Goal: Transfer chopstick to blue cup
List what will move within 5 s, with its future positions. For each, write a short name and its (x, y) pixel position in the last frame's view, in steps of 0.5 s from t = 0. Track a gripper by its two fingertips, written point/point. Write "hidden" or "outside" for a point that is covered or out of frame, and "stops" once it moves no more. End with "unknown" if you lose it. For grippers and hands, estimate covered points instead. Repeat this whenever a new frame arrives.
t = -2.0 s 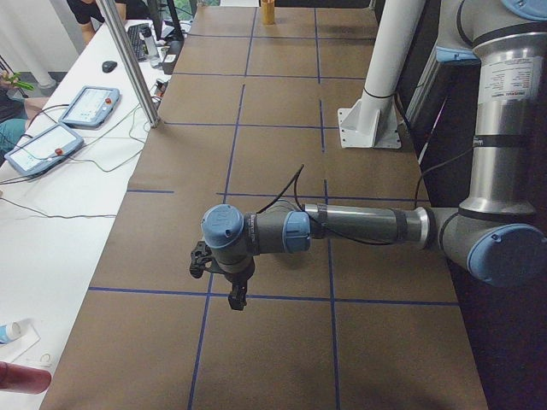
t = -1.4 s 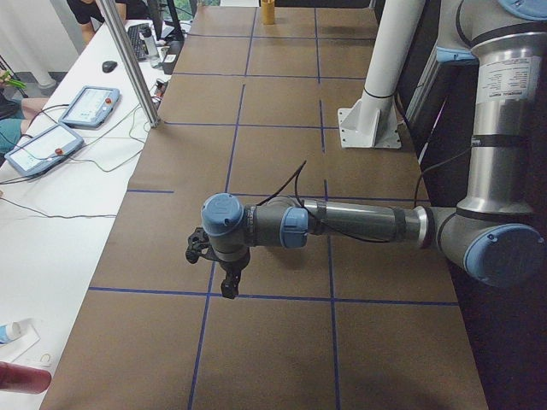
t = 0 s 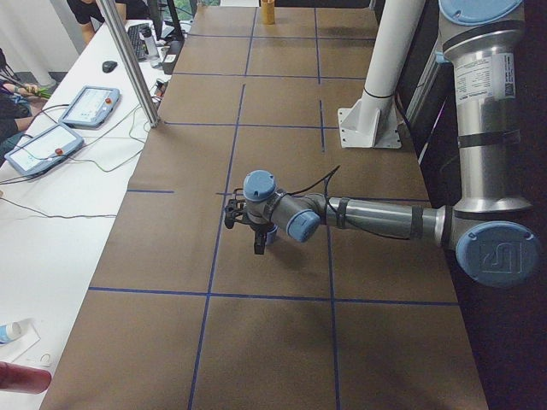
blue cup: (269, 230) (269, 230) (269, 230) (269, 207) (268, 161) (267, 114) (269, 115) stops
robot's left gripper: (261, 250)/(265, 226) (268, 250)/(272, 227) (269, 249)/(271, 235) (267, 227)/(268, 226) (262, 161)/(261, 160) (270, 119)/(269, 118) (271, 118)/(270, 117) (273, 120)/(272, 118) (267, 119)/(265, 105) (260, 115)/(259, 99) (259, 119)/(258, 103)

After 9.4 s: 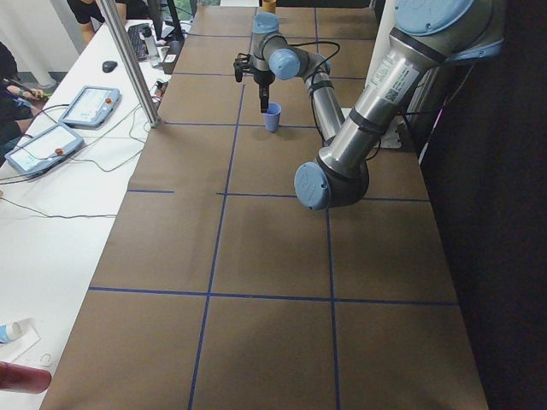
pink chopstick: hidden hidden hidden hidden (258, 35) (267, 55) (277, 79) (278, 88) (279, 98) (280, 104) (280, 108)
robot's left gripper: (264, 113)/(264, 96) (264, 114)/(264, 97) (258, 130)/(259, 114) (237, 160)/(244, 143) (218, 195)/(231, 177) (201, 233)/(218, 212) (200, 242)/(218, 221) stops
robot's right gripper: outside outside outside outside (263, 16)/(264, 15) (275, 50)/(275, 49) (283, 68)/(283, 67) (286, 82)/(287, 80) (284, 88)/(284, 87) (280, 89)/(283, 82) (266, 68)/(271, 57)

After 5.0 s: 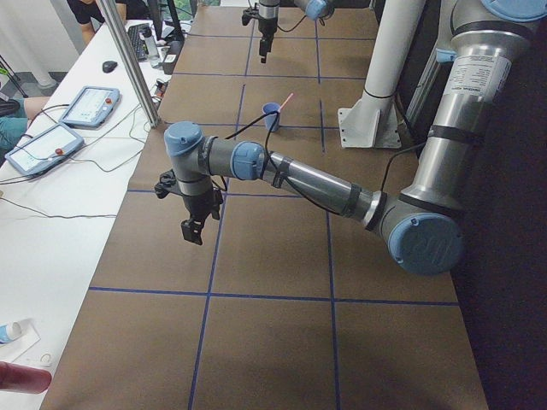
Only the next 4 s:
robot's left gripper: (200, 243)/(216, 220) (212, 274)/(225, 246) (228, 292)/(236, 262) (230, 296)/(238, 266) (229, 296)/(238, 266) (231, 298)/(239, 268) (232, 304)/(240, 274) (240, 311)/(248, 280) (241, 312)/(249, 281)
robot's right gripper: (265, 65)/(270, 55) (256, 27)/(257, 17) (259, 8)/outside (265, 5)/(266, 1) (270, 9)/(272, 2) (271, 0)/outside stops

